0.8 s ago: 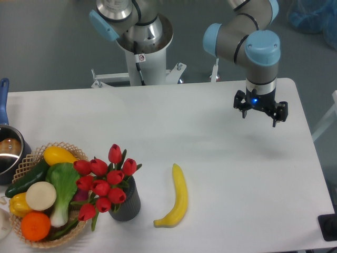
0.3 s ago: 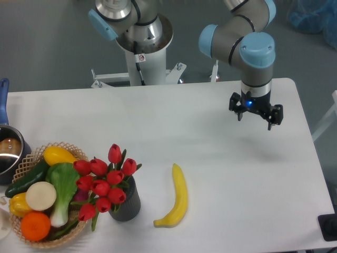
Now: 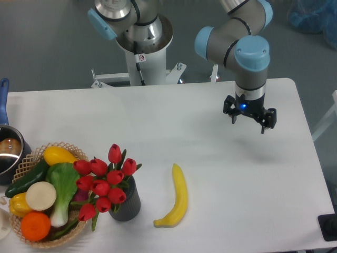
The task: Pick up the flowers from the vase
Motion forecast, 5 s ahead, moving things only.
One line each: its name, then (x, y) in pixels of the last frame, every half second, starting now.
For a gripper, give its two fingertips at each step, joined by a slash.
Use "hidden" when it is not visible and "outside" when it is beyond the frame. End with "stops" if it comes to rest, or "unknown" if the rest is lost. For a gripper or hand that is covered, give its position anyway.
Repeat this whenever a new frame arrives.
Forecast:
red tulip bouquet: (105, 184) (105, 184) (105, 184) (105, 184) (104, 184) (102, 184) (97, 185) (96, 182) (96, 177) (96, 162) (100, 148)
gripper: (263, 131)/(235, 122) (249, 140)/(222, 130) (220, 160)/(192, 147) (168, 169)/(143, 146) (139, 178)/(117, 151) (127, 189)/(107, 161) (110, 186)/(106, 180) (115, 183)/(115, 183) (106, 173)/(106, 173) (107, 163)/(107, 163) (107, 147)/(107, 147)

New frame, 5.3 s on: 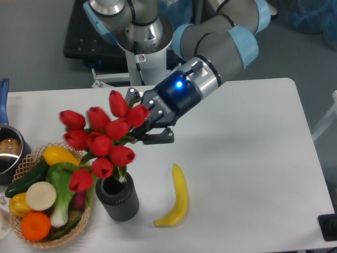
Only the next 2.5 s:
red tulip bouquet: (103, 140) (168, 135) (256, 141) (280, 142) (278, 142) (271, 141)
gripper: (114, 145)/(114, 145) (172, 135)/(172, 135) (247, 138)/(247, 138) (281, 138)/(280, 138) (280, 126)/(280, 126) (272, 121)/(271, 120)

